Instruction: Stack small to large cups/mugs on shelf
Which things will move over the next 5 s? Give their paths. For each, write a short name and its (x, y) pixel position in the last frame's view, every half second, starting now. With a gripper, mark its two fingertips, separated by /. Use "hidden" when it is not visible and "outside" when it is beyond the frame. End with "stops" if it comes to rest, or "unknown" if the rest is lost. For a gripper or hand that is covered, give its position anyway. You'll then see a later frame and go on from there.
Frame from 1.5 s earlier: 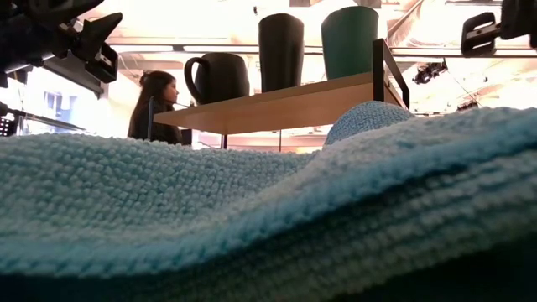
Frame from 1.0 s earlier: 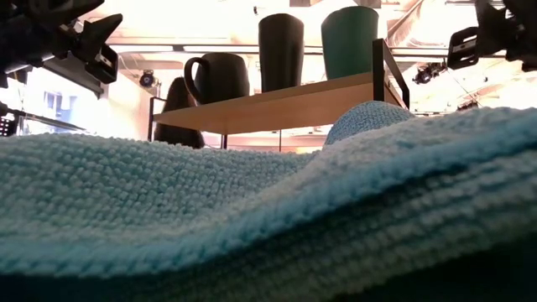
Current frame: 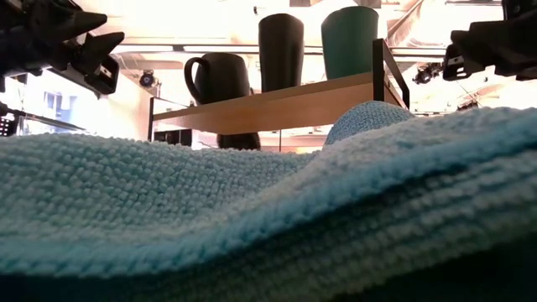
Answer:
left gripper: (124, 34)/(107, 18) (120, 35)/(100, 19) (115, 35)/(94, 21) (114, 35)/(92, 20) (114, 39)/(92, 24) (114, 39)/(92, 24) (114, 39)/(92, 24) (119, 43)/(99, 29) (115, 40)/(94, 26) (117, 32)/(96, 18) (121, 33)/(102, 19)

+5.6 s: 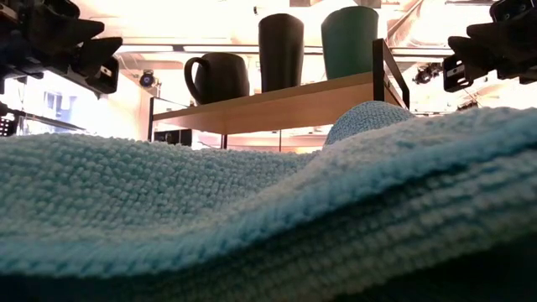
left gripper: (122, 40)/(104, 25) (122, 43)/(104, 28) (123, 42)/(104, 27) (124, 30)/(105, 17) (124, 26)/(106, 12) (123, 26)/(106, 11) (123, 25)/(105, 9) (119, 19)/(100, 6) (115, 12)/(96, 3) (113, 8)/(93, 0) (113, 8)/(95, 0)

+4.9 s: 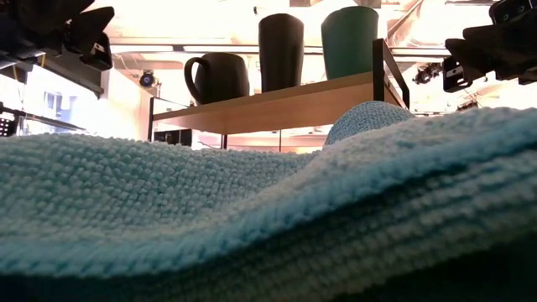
left gripper: (113, 9)/(96, 0) (111, 5)/(92, 0) (111, 2)/(92, 0) (111, 4)/(91, 0) (113, 10)/(95, 0) (109, 10)/(89, 0) (108, 7)/(86, 0) (107, 4)/(85, 0) (109, 3)/(87, 0) (110, 10)/(89, 1) (113, 48)/(92, 37)

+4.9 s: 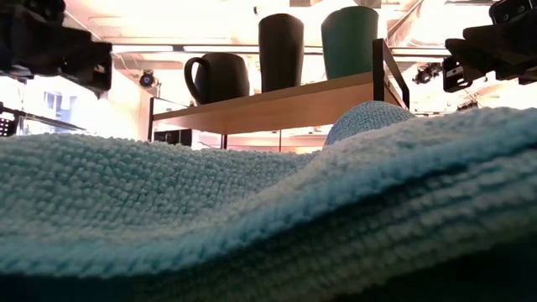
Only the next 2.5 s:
left gripper: (112, 45)/(91, 34) (119, 58)/(100, 47) stops

